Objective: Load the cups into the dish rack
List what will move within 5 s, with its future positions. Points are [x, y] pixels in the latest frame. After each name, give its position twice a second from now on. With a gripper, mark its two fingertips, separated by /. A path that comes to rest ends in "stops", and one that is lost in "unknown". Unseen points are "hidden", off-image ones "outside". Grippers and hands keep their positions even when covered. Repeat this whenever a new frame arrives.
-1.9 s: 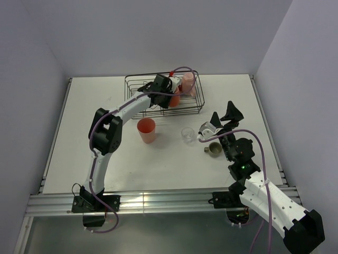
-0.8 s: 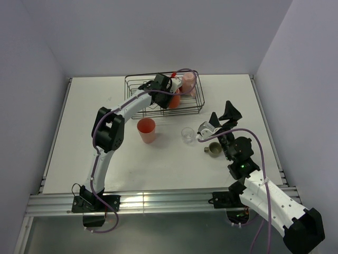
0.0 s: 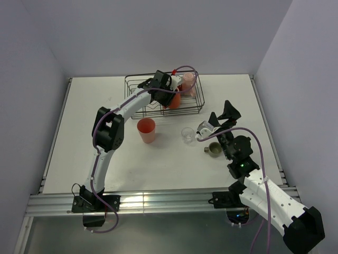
tall pink tumbler: [147, 130] [147, 130] [147, 130] [147, 130] [147, 130] [147, 130] [146, 130] [144, 107] [142, 111] [141, 116] [146, 118]
robot's left gripper: [166, 102]/[170, 105] [164, 97]/[172, 103] [159, 89]/[170, 97] [145, 105]/[153, 115] [145, 126]/[150, 134] [147, 128]/[151, 135] [147, 137]/[147, 138] [150, 119]/[151, 120] [140, 112]/[141, 113] [145, 124]/[145, 124] [148, 125]/[149, 125]
robot's right gripper: [213, 111]/[226, 100] [212, 111]/[225, 100] [211, 108]/[225, 96] [208, 97]/[226, 85] [207, 100]/[224, 88] [206, 103]/[223, 92] [203, 101]/[221, 92] [201, 86]/[220, 78] [187, 77]/[202, 73] [162, 90]/[167, 88] [154, 96]/[159, 95]

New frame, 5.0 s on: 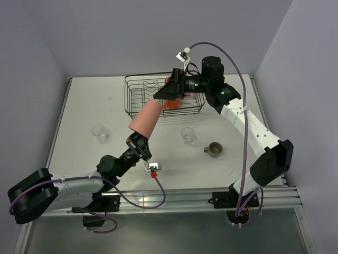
tall pink tumbler: [146, 119] [147, 117] [148, 116] [148, 116] [159, 105] [177, 74] [196, 75] [194, 82] [191, 90] [190, 96] [190, 100]
robot's left gripper: [148, 125]/[149, 125] [149, 122]/[149, 123] [150, 123]/[150, 123] [148, 122]/[151, 123] [141, 124]/[146, 126] [124, 114]/[138, 118] [115, 83]/[137, 95] [100, 79]/[124, 83] [101, 85]/[123, 87] stops
robot's right gripper: [154, 96]/[159, 95] [152, 101]/[157, 99] [151, 104]/[153, 106] [152, 102]/[154, 105] [165, 91]/[166, 95] [184, 63]/[190, 64] [197, 65]/[210, 62] [193, 77]/[205, 72] [185, 84]/[197, 79] [184, 89]/[196, 84] [184, 94]/[195, 89]

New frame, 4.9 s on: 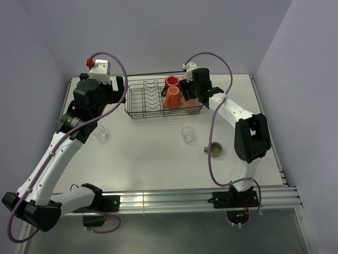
small olive mug: [214, 149] [214, 149] [214, 149] [214, 149] [214, 149] [214, 149] [214, 149] [214, 150] [214, 130] [207, 104] [194, 101]
robot's left gripper: [101, 85]/[123, 87] [101, 85]/[123, 87] [102, 85]/[125, 87] [103, 85]/[125, 88] [110, 89]/[131, 96] [124, 100]/[140, 110] [129, 108]/[143, 118] [129, 108]/[143, 119] [129, 107]/[144, 116] [143, 108]/[154, 116] [154, 117]/[158, 123]
robot's right gripper: [184, 94]/[195, 89] [183, 95]/[194, 89] [183, 96]/[195, 91] [181, 99]/[196, 92] [196, 79]/[215, 71] [212, 130]/[223, 122] [215, 149]/[223, 141] [217, 148]/[220, 145] [217, 130]/[218, 129] [213, 89]/[215, 87] [196, 91]/[197, 89]

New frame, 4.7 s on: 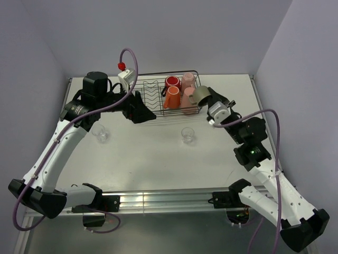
small olive mug: [201, 96] [188, 105] [176, 115] [168, 121] [167, 118] [155, 97] [141, 79] [137, 78] [136, 80] [136, 86] [136, 89]
robot's left gripper: [147, 108]/[156, 116] [156, 124]/[157, 127] [157, 122]/[158, 126] [162, 128]/[162, 131] [162, 128]/[162, 129] [151, 105]/[151, 106] [137, 87]/[139, 87] [134, 80]/[136, 80] [135, 87]/[136, 87] [135, 93]/[137, 93] [135, 95]/[137, 95]
robot's right gripper: [206, 88]/[208, 87] [187, 100]/[188, 98] [173, 113]/[174, 112] [169, 115]/[170, 114] [167, 116]/[172, 111] [174, 108]/[186, 95] [191, 90]/[207, 74] [193, 105]/[208, 90] stops

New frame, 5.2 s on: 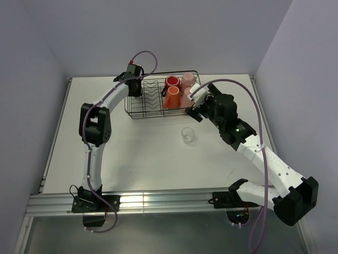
clear glass: [187, 135] [187, 135] [187, 135] [187, 135] [187, 135] [187, 135] [189, 135] [192, 133] [198, 101] [183, 106] [170, 116]
robot's left gripper: [135, 95]/[137, 95] [135, 96]/[136, 96] [133, 95]/[138, 95] [132, 93]/[141, 93] [128, 76]/[138, 77] [119, 83]/[132, 86] [121, 88]/[133, 91] [122, 93]/[134, 95] [140, 100]/[150, 104] [151, 104]/[155, 106] [152, 111]/[154, 112]
robot's right gripper: [193, 106]/[208, 91] [193, 106]/[207, 91] [193, 107]/[207, 92] [192, 108]/[206, 93] [189, 123]/[200, 109] [190, 128]/[198, 123] [190, 133]/[197, 129] [195, 132]/[195, 132] [203, 95]/[204, 95] [188, 103]/[188, 103] [172, 117]/[173, 116]

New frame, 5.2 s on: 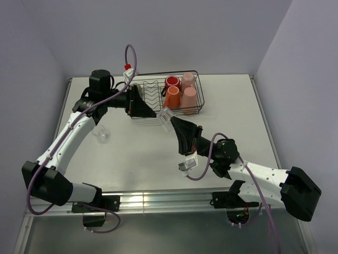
clear glass: [166, 119] [166, 121] [165, 122] [165, 123] [161, 117] [154, 107] [144, 96] [131, 94] [134, 96] [135, 98] [137, 99]
robot's left gripper: [155, 113]/[156, 115] [158, 117]/[159, 118] [161, 120]/[162, 119] [162, 120]/[163, 118] [162, 120]/[163, 119] [159, 116]/[161, 116] [135, 89]/[142, 91] [124, 90]/[133, 92] [128, 93]/[137, 95] [131, 96]/[139, 98] [132, 96]/[140, 98]
robot's right gripper: [171, 118]/[171, 118] [168, 120]/[169, 120] [167, 122]/[167, 122] [167, 124]/[167, 124] [167, 125]/[167, 124] [162, 127]/[169, 123] [171, 121]/[179, 114] [184, 105]/[196, 93] stops

